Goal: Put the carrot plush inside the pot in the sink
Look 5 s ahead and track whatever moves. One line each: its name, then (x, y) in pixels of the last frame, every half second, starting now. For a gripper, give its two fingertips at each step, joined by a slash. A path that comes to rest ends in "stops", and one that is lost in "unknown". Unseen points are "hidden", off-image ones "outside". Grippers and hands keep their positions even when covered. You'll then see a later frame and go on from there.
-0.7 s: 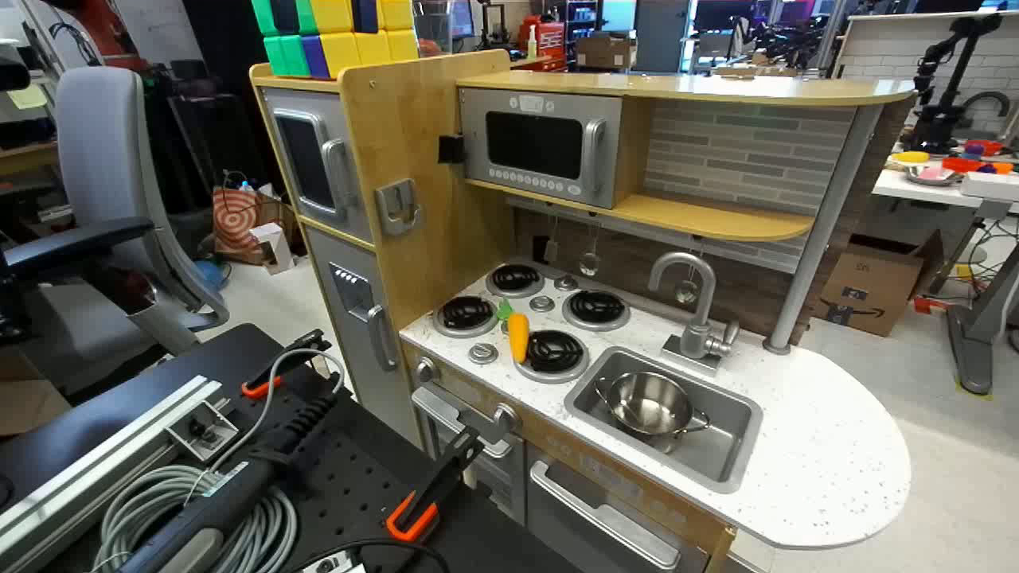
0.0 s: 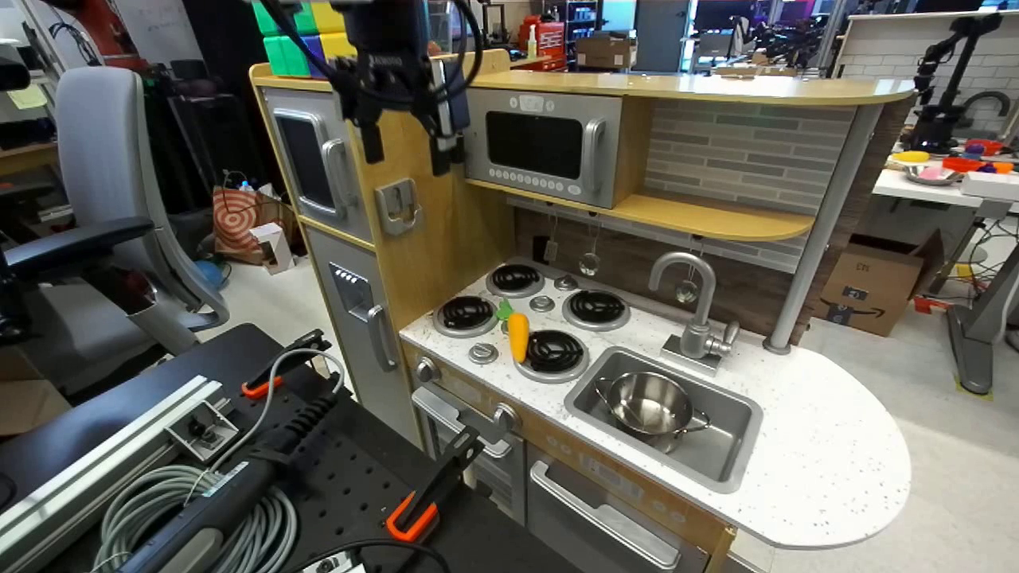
gripper: (440, 170)/(378, 160) (493, 221)/(437, 209) (502, 219)/(435, 215) (523, 234)/(452, 234) (524, 248)/(457, 253) (538, 302)/(480, 316) (536, 309)/(482, 316) (537, 290)/(487, 298) (543, 287)/(493, 297) (546, 301)/(499, 310) (547, 313)/(501, 319)

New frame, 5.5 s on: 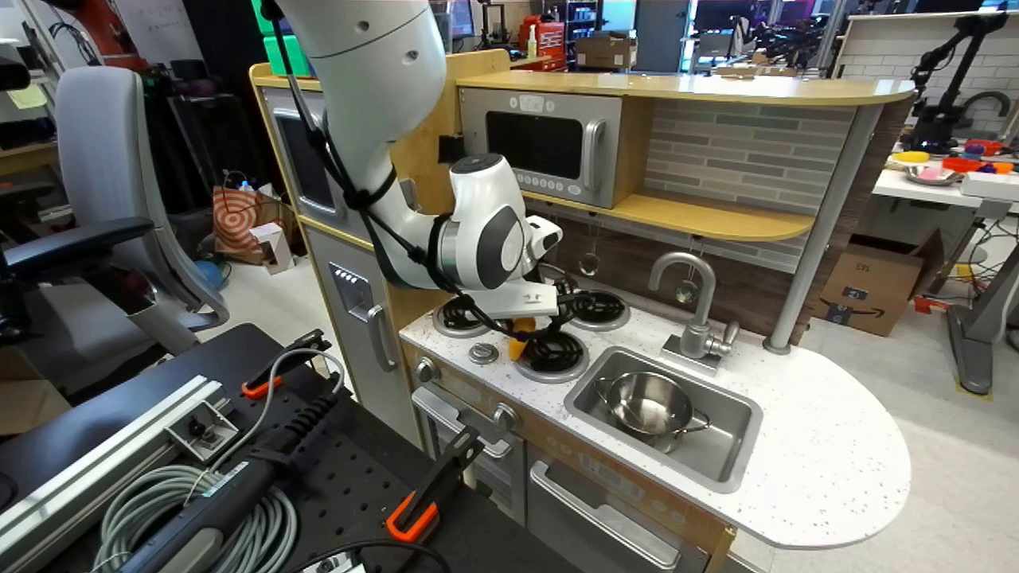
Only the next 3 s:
orange carrot plush with green leaves: (521, 329) (530, 326) (571, 325) (638, 340) (656, 371) (653, 391) (651, 409)
gripper: (556, 327)/(514, 330) (545, 330)/(529, 331) (569, 323)/(563, 323) (661, 346)/(654, 345) (666, 377)/(657, 376) (650, 371)/(612, 363) (603, 363)/(546, 354)

